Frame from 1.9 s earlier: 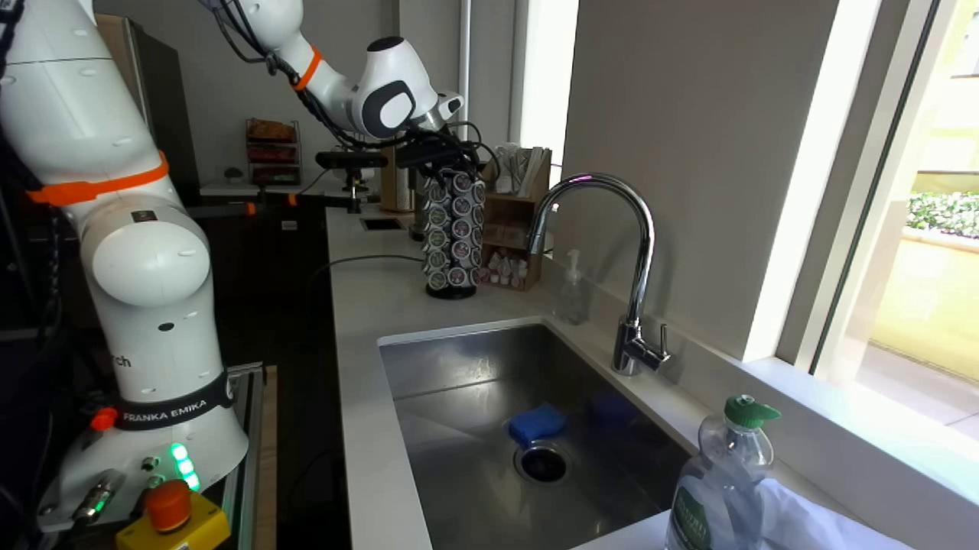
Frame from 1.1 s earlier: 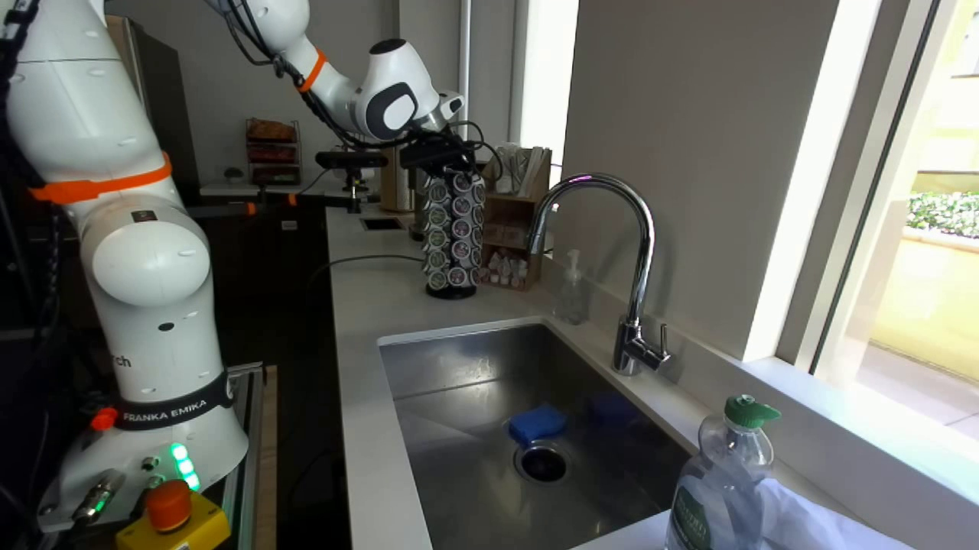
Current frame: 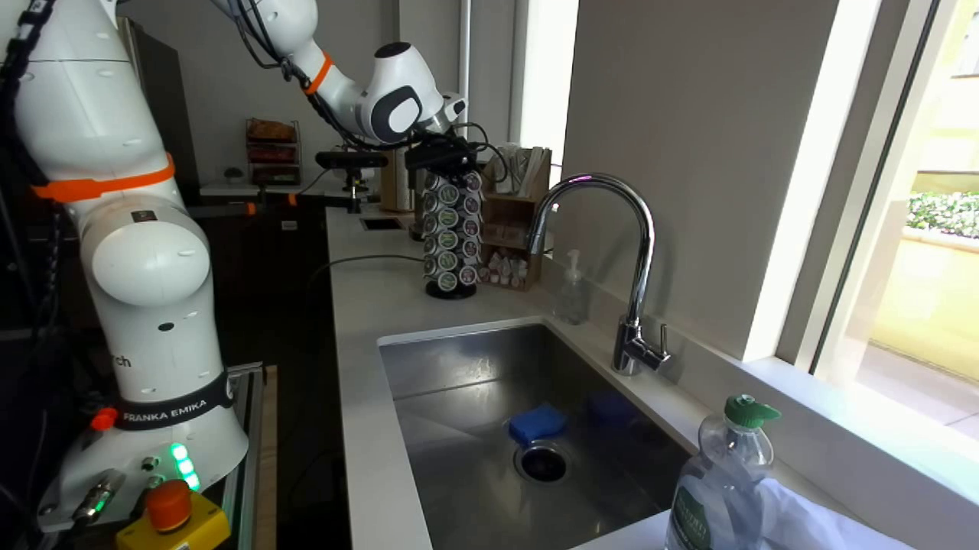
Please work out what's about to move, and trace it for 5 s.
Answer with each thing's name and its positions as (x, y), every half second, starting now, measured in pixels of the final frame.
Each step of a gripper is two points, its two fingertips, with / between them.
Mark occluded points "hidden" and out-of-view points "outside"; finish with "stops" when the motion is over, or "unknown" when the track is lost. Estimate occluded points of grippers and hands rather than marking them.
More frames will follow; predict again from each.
coffee pod with maroon lid: (471, 180) (471, 180) (471, 180) (472, 180) (475, 178) (481, 172) (493, 159) (510, 150) (521, 149) (531, 148) (540, 152)
gripper: (467, 186)/(467, 186) (470, 184)/(469, 185) (476, 183)/(475, 183) (481, 180)/(480, 180) (485, 175)/(484, 175) (487, 166)/(486, 166) (496, 156)/(495, 156) (511, 146)/(510, 146) (525, 134)/(524, 135) (532, 133)/(531, 133) (528, 144)/(527, 144)

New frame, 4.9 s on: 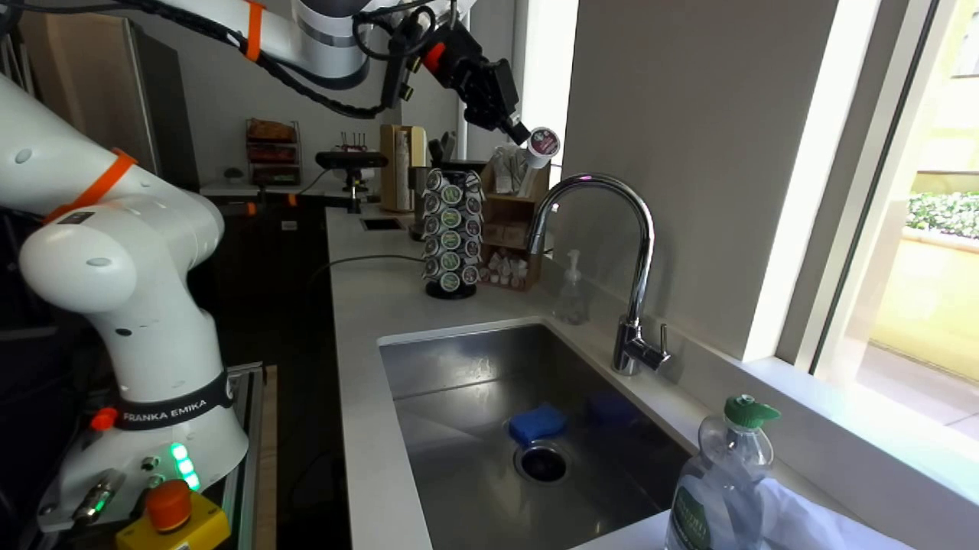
coffee pod with maroon lid: (540, 147) (537, 184) (519, 225) (506, 261) (506, 263) (513, 271) (529, 325) (532, 387) (528, 419) (523, 448) (526, 484)
gripper: (528, 140)/(528, 141) (525, 172)/(524, 173) (497, 211)/(497, 211) (483, 245)/(483, 245) (483, 246)/(483, 246) (488, 248)/(488, 248) (501, 301)/(500, 301) (504, 358)/(504, 359) (490, 414)/(490, 414) (491, 421)/(491, 422) (497, 456)/(497, 456)

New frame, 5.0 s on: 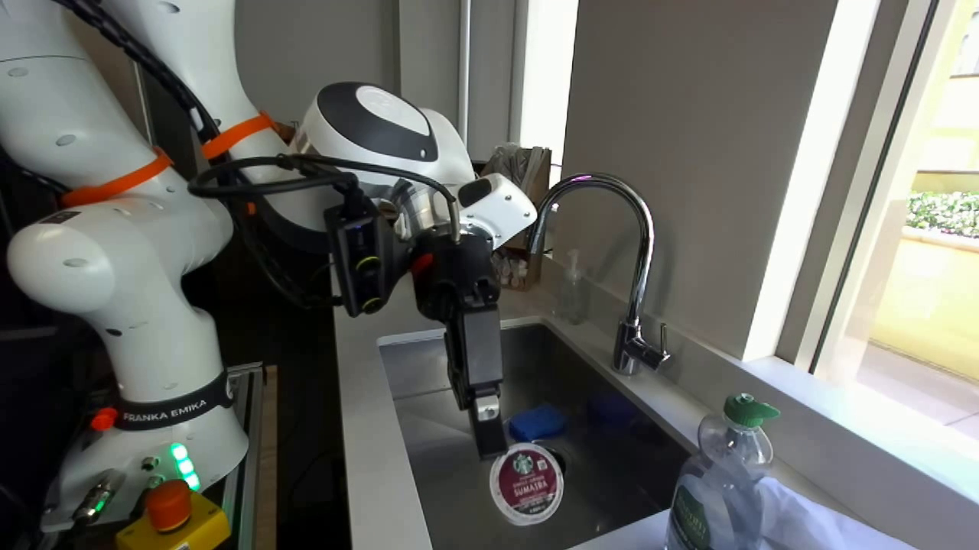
coffee pod with maroon lid: (526, 484) (543, 512) (557, 534) (556, 547) (556, 548) hidden hidden hidden hidden hidden hidden
gripper: (497, 456)/(497, 456) (515, 489)/(514, 490) (531, 513)/(530, 513) (530, 543)/(529, 543) (532, 546)/(532, 546) outside outside outside outside outside outside

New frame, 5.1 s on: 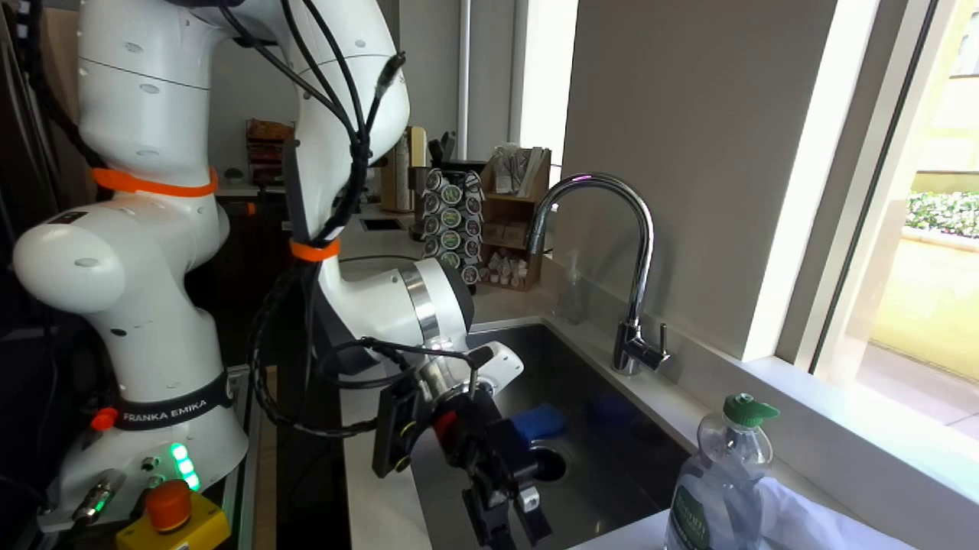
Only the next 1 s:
gripper: (547, 546)/outside (538, 526)/(521, 541) (521, 521)/(518, 510)

